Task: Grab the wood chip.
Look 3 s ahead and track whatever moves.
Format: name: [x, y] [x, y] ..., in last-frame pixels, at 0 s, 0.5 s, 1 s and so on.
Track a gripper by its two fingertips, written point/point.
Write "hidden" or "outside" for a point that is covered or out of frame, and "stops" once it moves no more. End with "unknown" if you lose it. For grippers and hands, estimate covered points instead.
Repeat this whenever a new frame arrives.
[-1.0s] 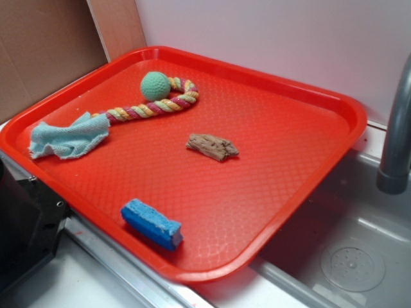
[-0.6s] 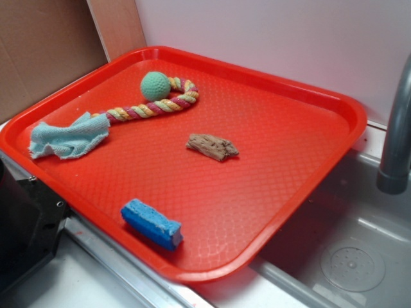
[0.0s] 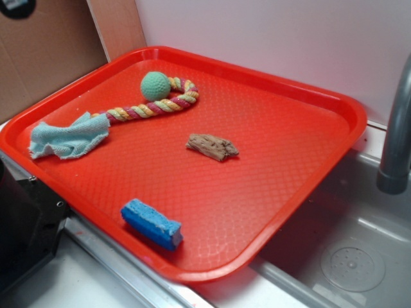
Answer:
robot's right gripper: outside/[35, 8] [105, 19]/[106, 53] [182, 62]/[166, 94] [211, 103]/[189, 132] [220, 130]/[199, 161] [219, 142]/[202, 168] [206, 140]/[198, 159]

